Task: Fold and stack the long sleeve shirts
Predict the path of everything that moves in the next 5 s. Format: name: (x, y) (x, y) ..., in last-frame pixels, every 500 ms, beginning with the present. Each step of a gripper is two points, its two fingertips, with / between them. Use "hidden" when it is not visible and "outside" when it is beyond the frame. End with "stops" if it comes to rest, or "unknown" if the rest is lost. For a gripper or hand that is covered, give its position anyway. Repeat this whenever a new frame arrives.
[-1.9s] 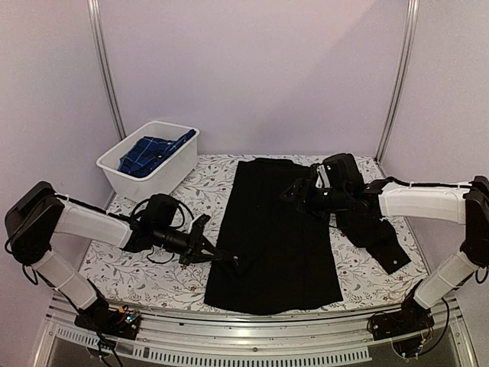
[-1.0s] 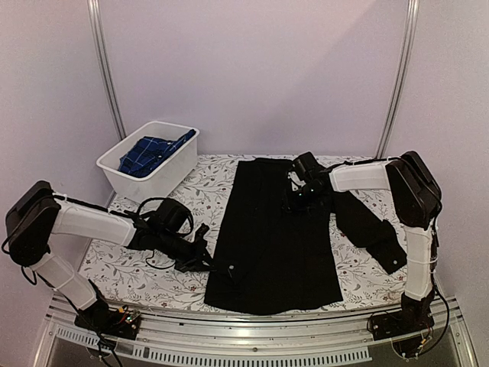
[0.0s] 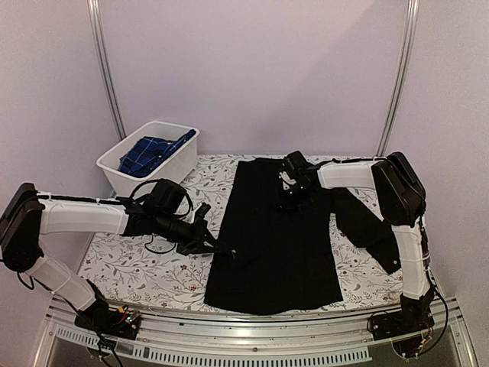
black long sleeve shirt: (288, 238) (288, 238) (288, 238) (288, 238) (288, 238) (285, 237) (280, 237) stops
robot's left gripper: (221, 249)/(221, 249) (213, 254)/(213, 254) (208, 252)/(220, 247) (233, 224)/(245, 220) (245, 213)/(256, 209) (246, 211)/(257, 207) (246, 208)/(257, 204) (247, 210)/(257, 205) (246, 210)/(257, 205) (253, 202)/(261, 196) (264, 205)/(271, 196)
robot's right gripper: (278, 208)/(281, 208) (281, 203)/(281, 203) (288, 209)/(305, 207) (348, 211)/(366, 215) (375, 230)/(390, 242) (361, 217)/(362, 218) (344, 212)/(363, 221) (352, 223)/(363, 230) (357, 221)/(357, 221) (340, 193)/(341, 193) (296, 188)/(296, 188)

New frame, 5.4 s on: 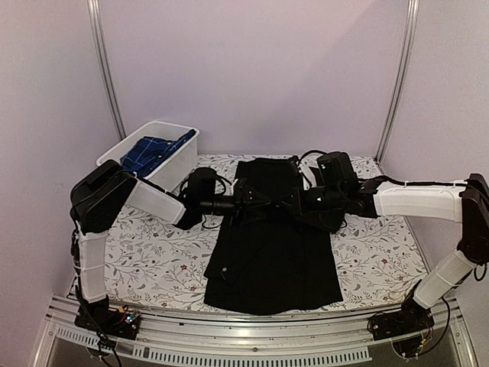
black long sleeve shirt: (276, 239) (275, 239) (275, 238) (276, 238) (276, 236) (276, 235) (276, 234) (275, 230) (264, 227) stops
robot's left gripper: (265, 215)/(270, 201) (269, 217)/(272, 207) (274, 209)/(274, 209) (281, 168)/(281, 168) (282, 159)/(282, 159) (283, 157)/(283, 157) (286, 140)/(286, 140) (270, 102)/(270, 102) (218, 92)/(218, 92) (204, 89)/(204, 89) (210, 96)/(210, 96)
robot's right gripper: (278, 203)/(278, 203) (268, 220)/(268, 220) (268, 217)/(283, 211) (313, 242)/(330, 242) (329, 297)/(342, 297) (338, 296)/(347, 298) (334, 294)/(334, 294) (344, 284)/(345, 284) (301, 277)/(302, 277) (275, 283)/(276, 283) (273, 276)/(291, 273)

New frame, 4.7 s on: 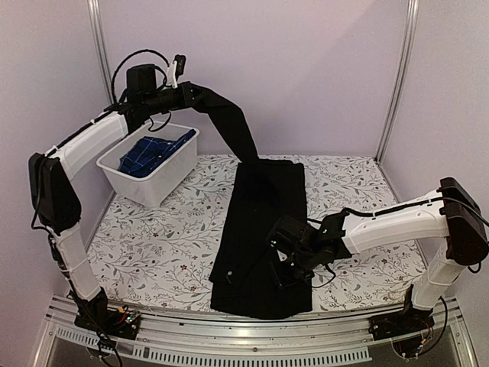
black long sleeve shirt: (261, 226) (262, 227) (265, 240) stops
robot's left gripper: (206, 91)/(206, 91) (215, 97)/(215, 97) (262, 157)/(262, 157) (273, 238)/(274, 238) (284, 244)/(284, 244) (283, 258)/(287, 262) (243, 196)/(250, 197) (265, 193)/(269, 192) (263, 186)/(266, 184) (252, 164)/(259, 158) (250, 213)/(256, 212)
robot's right gripper: (272, 285)/(277, 284) (288, 258)/(306, 258) (318, 201)/(335, 207) (309, 205)/(327, 209) (309, 208)/(327, 212) (310, 215)/(328, 219) (302, 216)/(319, 219) (291, 201)/(303, 203) (298, 219)/(310, 220) (302, 226)/(314, 228) (305, 237)/(317, 239)

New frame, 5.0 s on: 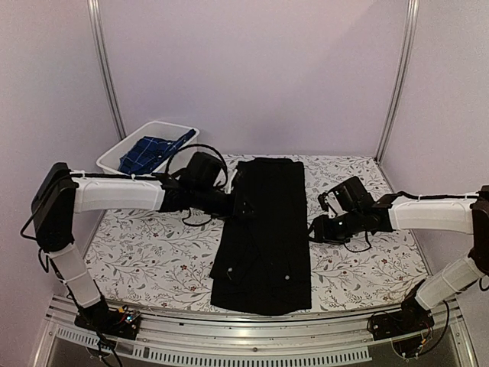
robot's left gripper: (250, 213)/(256, 212) (240, 276)/(247, 278) (241, 281)/(249, 284) (235, 279)/(244, 283) (238, 283)/(239, 284) (240, 281)/(240, 281) (247, 283)/(247, 283) (242, 278)/(257, 287) (219, 261)/(234, 262) (199, 286)/(210, 285) (206, 285)/(214, 283)
robot's right gripper: (305, 237)/(317, 239) (310, 238)/(323, 239) (311, 240)/(324, 241) (311, 243)/(325, 245) (312, 245)/(325, 247) (312, 245)/(325, 247) (312, 246)/(325, 248) (309, 249)/(323, 251) (298, 268)/(312, 269) (301, 283)/(315, 286) (298, 287)/(311, 291)

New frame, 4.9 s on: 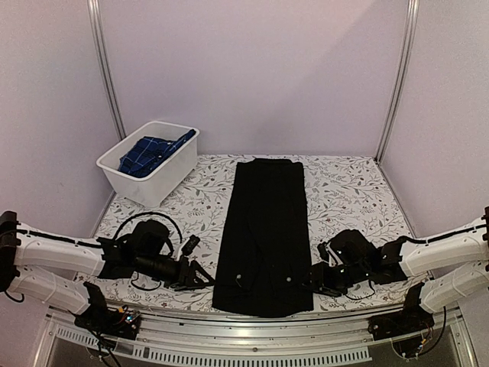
black long sleeve shirt: (266, 242) (266, 242) (266, 242) (266, 242) (266, 242) (266, 241) (267, 227) (268, 205) stops
robot's left gripper: (206, 285)/(214, 283) (209, 289)/(216, 287) (209, 279)/(217, 276) (212, 281)/(220, 278) (218, 283)/(225, 281) (224, 282)/(224, 282) (233, 253)/(233, 253) (237, 215)/(237, 215) (241, 205)/(241, 205) (236, 202)/(245, 194) (227, 194)/(234, 190)
robot's right gripper: (298, 286)/(312, 291) (297, 287)/(309, 293) (305, 277)/(315, 283) (304, 276)/(312, 280) (303, 276)/(311, 280) (305, 277)/(306, 277) (294, 242)/(294, 243) (300, 213)/(300, 213) (302, 211)/(302, 211) (299, 204)/(308, 213) (292, 206)/(307, 210)

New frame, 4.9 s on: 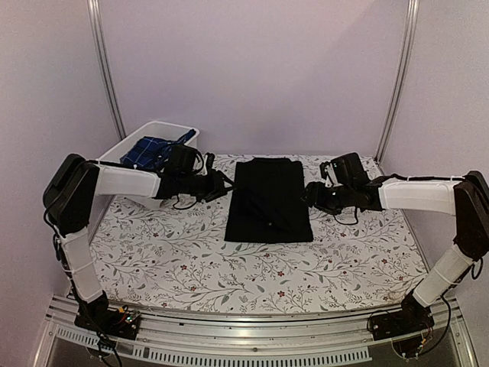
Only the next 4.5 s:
robot's left gripper: (227, 192)/(235, 187) (232, 209)/(236, 207) (232, 194)/(239, 191) (235, 199)/(242, 197) (237, 200)/(242, 198) (240, 200)/(240, 200) (237, 196)/(238, 196) (237, 198)/(243, 197) (243, 202)/(248, 201) (244, 201)/(244, 201)
robot's right gripper: (297, 199)/(313, 205) (272, 240)/(284, 239) (284, 183)/(301, 183) (292, 199)/(310, 199) (298, 196)/(310, 197) (297, 197)/(308, 198) (297, 200)/(307, 201) (301, 201)/(302, 201) stops

